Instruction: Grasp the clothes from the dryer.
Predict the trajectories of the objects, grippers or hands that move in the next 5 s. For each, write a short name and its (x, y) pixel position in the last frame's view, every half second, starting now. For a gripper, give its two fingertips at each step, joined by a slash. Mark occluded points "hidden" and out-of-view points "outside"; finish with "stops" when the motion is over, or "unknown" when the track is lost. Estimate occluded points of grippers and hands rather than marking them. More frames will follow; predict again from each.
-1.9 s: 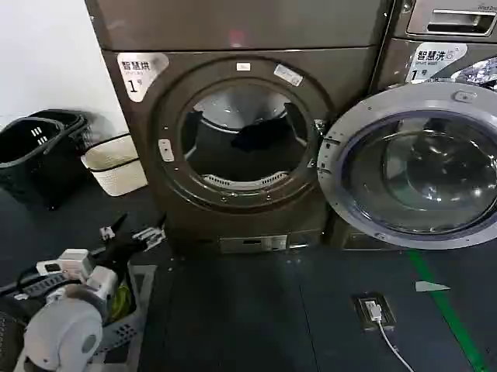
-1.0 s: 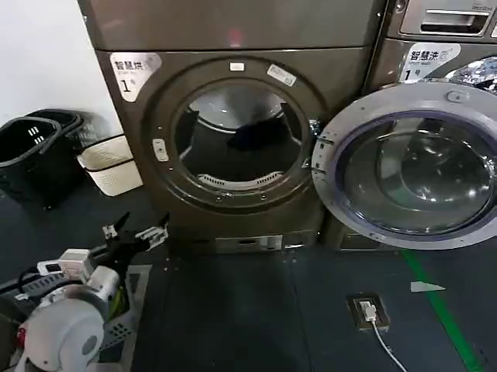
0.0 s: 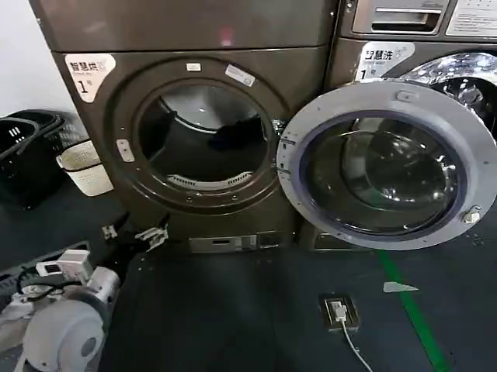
dark navy garment: (238, 136) (229, 136) (221, 138) (221, 141) (221, 145) (221, 151) (220, 157) (216, 165) (213, 172) hidden hidden
robot gripper: (129, 212)/(169, 213) (130, 213)/(170, 215) (130, 212)/(170, 214) (133, 211)/(172, 213) (135, 210)/(174, 212) (137, 210)/(177, 212) (139, 210)/(179, 212) (144, 209)/(184, 212) (149, 208)/(189, 211) (151, 206)/(191, 209) (152, 204)/(192, 208)

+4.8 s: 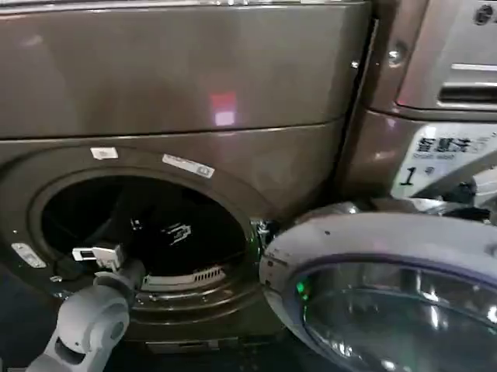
robot gripper: (152, 205)/(192, 208) (152, 204)/(192, 208) (156, 205)/(193, 209) (161, 207)/(195, 210) (165, 196)/(195, 199) (168, 197)/(195, 200) (171, 201)/(195, 203) (172, 203)/(195, 205) (173, 203)/(194, 205) (176, 204)/(190, 205) (179, 204)/(187, 205)

